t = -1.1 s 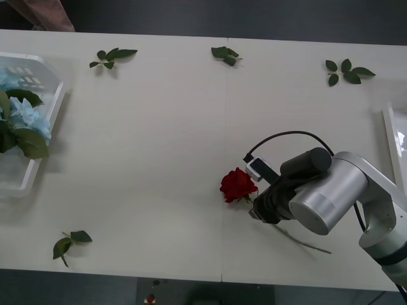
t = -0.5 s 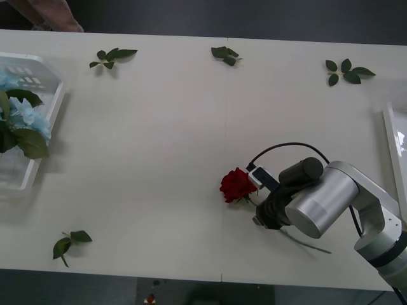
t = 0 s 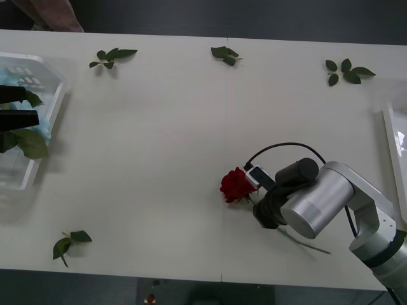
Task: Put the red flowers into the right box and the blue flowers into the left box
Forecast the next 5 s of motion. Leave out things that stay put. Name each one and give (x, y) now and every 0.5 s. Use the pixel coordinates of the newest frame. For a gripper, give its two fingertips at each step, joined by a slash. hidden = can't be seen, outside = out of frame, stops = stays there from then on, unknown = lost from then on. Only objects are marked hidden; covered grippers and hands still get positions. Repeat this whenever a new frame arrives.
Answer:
red rose: (254, 200) (255, 200) (256, 200) (256, 200) (256, 200) (256, 200) (257, 198) (264, 188) (335, 151) (403, 118) hidden
robot's left gripper: (33, 115)/(23, 94) (100, 141)/(90, 113) (112, 166)/(108, 132) (128, 166)/(124, 129) (135, 180)/(135, 139) stops
robot's right gripper: (261, 211)/(270, 203) (263, 209)/(264, 209) (269, 204)/(269, 204) (261, 212)/(276, 198) (251, 214)/(277, 193) (250, 219)/(275, 197) (261, 210)/(267, 204) (268, 207)/(268, 207) (327, 175)/(327, 175) outside outside

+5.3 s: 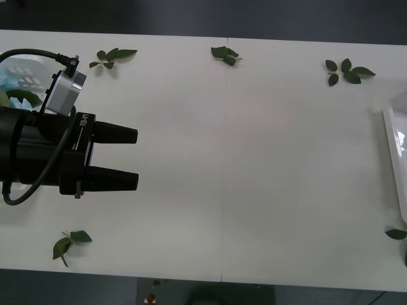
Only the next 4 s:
robot's right gripper: outside outside outside outside outside outside (362, 154)/(367, 112) (354, 169)/(352, 126) (354, 170)/(352, 125)

